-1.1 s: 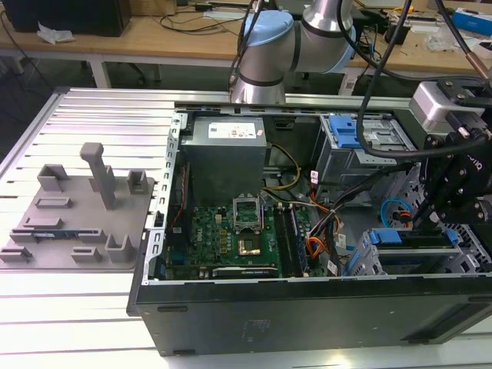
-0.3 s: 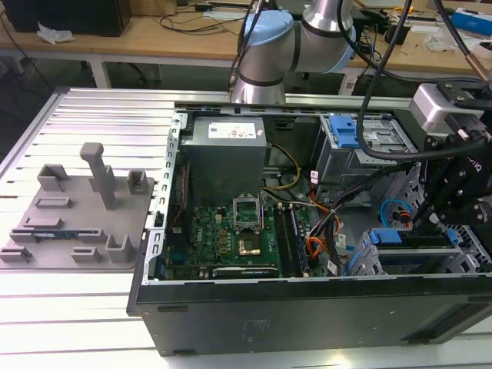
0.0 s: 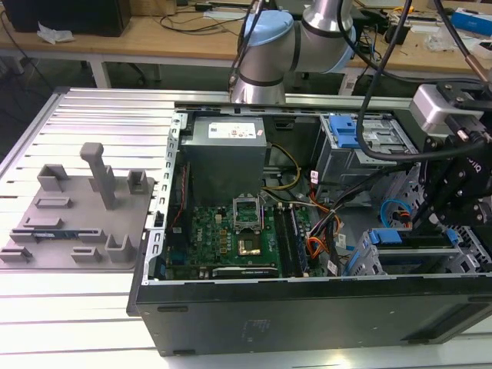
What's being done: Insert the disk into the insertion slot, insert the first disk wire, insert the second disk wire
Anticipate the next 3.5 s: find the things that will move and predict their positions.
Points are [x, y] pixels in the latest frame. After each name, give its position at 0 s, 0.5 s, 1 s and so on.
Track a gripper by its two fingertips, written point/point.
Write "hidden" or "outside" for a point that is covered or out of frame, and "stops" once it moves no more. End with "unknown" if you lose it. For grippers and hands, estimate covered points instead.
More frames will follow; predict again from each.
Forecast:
gripper: [422, 224]/[424, 228] [421, 225]/[423, 229] [421, 226]/[423, 230] [418, 229]/[420, 233] [417, 219]/[426, 237] [428, 205]/[438, 223] [442, 196]/[444, 198] [443, 197]/[443, 197]

